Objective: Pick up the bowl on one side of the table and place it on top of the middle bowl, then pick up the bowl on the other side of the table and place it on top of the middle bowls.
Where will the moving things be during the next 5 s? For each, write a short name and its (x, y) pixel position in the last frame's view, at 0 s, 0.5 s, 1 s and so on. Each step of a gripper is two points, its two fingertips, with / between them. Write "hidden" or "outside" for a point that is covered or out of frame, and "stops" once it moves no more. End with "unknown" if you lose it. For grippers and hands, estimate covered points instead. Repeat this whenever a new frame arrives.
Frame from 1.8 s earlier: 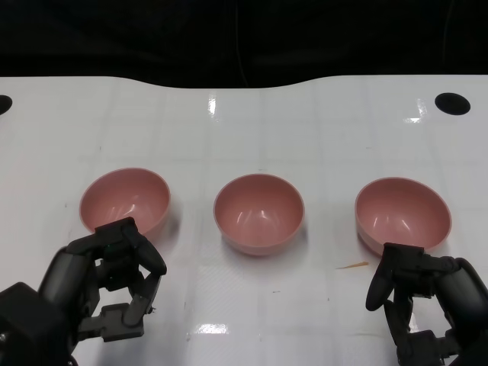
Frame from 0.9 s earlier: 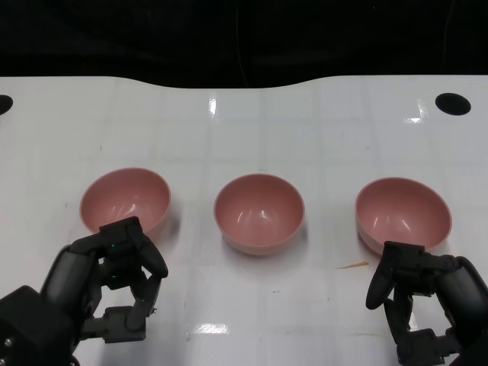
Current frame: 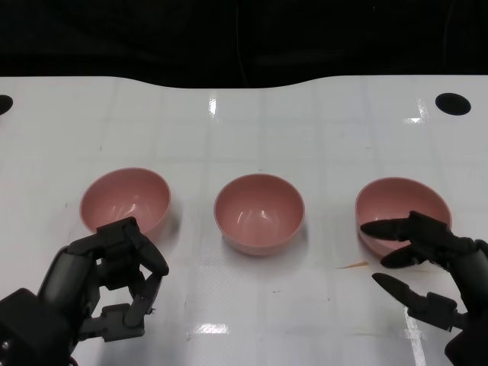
pink bowl: (403, 218) (403, 218) (403, 218) (403, 218) (403, 218) (406, 218) (407, 215) (399, 199) (372, 174) (321, 161) (286, 163)
left gripper: (159, 274)/(167, 273) (161, 277)/(169, 275) (159, 277)/(167, 276) (159, 278)/(168, 277) (158, 281)/(168, 279) (156, 282)/(166, 280) (156, 283)/(165, 282) (158, 283)/(166, 282) (159, 284)/(169, 284) stops
right gripper: (373, 275)/(361, 227) (380, 277)/(372, 203) (384, 284)/(368, 209) (391, 283)/(373, 212) (387, 281)/(371, 217) (383, 271)/(372, 225) (381, 260)/(377, 224) (374, 242)/(376, 208) (350, 222)/(354, 188) (305, 214)/(308, 181) (278, 218)/(273, 188)

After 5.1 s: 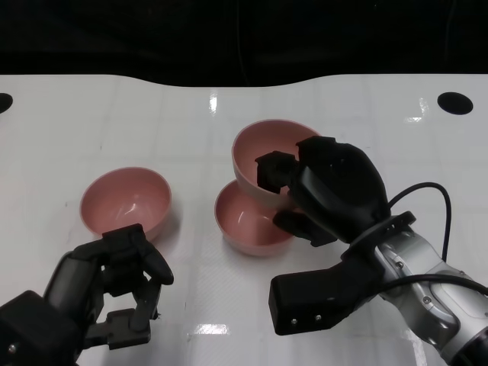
pink bowl: (280, 165) (263, 181) (266, 194) (260, 200) (257, 207) (258, 208) (258, 209) (260, 209) stops
left gripper: (157, 281)/(172, 283) (160, 281)/(176, 284) (159, 280)/(178, 285) (159, 279)/(180, 286) (161, 278)/(182, 284) (167, 281)/(180, 282) stops
right gripper: (273, 219)/(267, 190) (261, 233)/(251, 202) (262, 242)/(251, 212) (257, 247)/(241, 209) (252, 255)/(229, 203) (253, 255)/(223, 200) (257, 259)/(227, 207) (263, 258)/(237, 216) (270, 255)/(248, 225) (275, 252)/(251, 217) (281, 252)/(251, 203)

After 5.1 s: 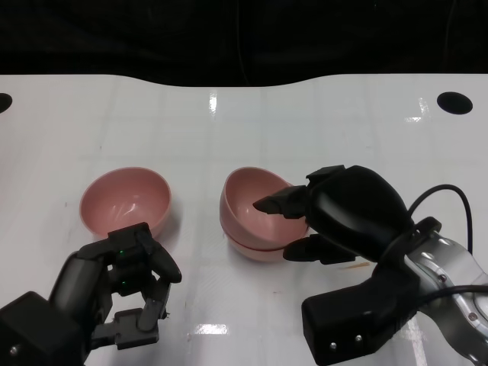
pink bowl: (126, 207) (126, 207) (126, 207) (126, 207) (126, 207) (126, 207) (126, 207) (126, 207) (126, 207) (121, 209) (110, 214)
left gripper: (166, 281)/(179, 281) (158, 280)/(174, 281) (156, 278)/(170, 279) (154, 276)/(168, 275) (150, 272)/(165, 274) (162, 270)/(166, 248) (144, 272)/(154, 197) (131, 265)/(153, 185) (125, 267)/(151, 195) (117, 266)/(144, 207) (111, 264)/(134, 224)
right gripper: (283, 255)/(253, 204) (306, 261)/(282, 206) (340, 261)/(310, 242) (380, 276)/(357, 292) (392, 291)/(373, 305) (391, 293)/(372, 305) (389, 291)/(370, 302) (388, 287)/(369, 297) (386, 287)/(367, 298) (384, 288)/(365, 300) (383, 290)/(364, 302)

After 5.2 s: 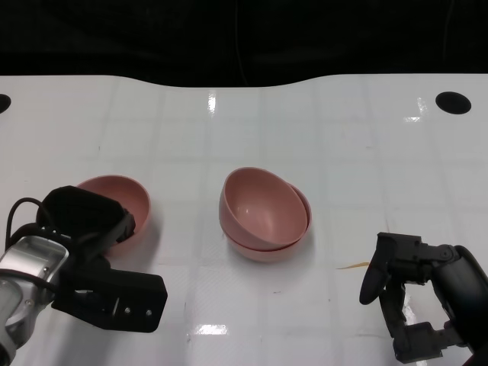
pink bowl: (106, 216) (106, 211) (112, 189) (130, 168) (157, 149) (192, 132) (229, 128) (252, 142) (263, 161) (265, 176) (260, 186)
left gripper: (109, 264)/(130, 230) (112, 258)/(133, 221) (118, 238)/(136, 204) (133, 220)/(150, 187) (156, 203)/(175, 167) (186, 188)/(209, 149) (215, 183)/(244, 143) (233, 195)/(264, 157) (241, 212)/(273, 179) (244, 226)/(276, 195) (242, 234)/(275, 206)

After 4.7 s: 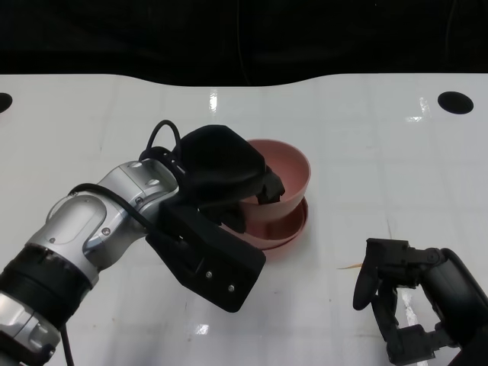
pink bowl: (264, 181) (257, 189) (260, 191) (261, 204) (262, 206) (269, 208) stops
left gripper: (245, 230)/(277, 201) (239, 236)/(273, 209) (238, 236)/(268, 209) (234, 235)/(267, 220) (230, 234)/(271, 211) (228, 230)/(274, 191) (223, 229)/(270, 175) (206, 230)/(250, 170) (192, 219)/(225, 183) (155, 216)/(181, 236) (141, 248)/(160, 254)

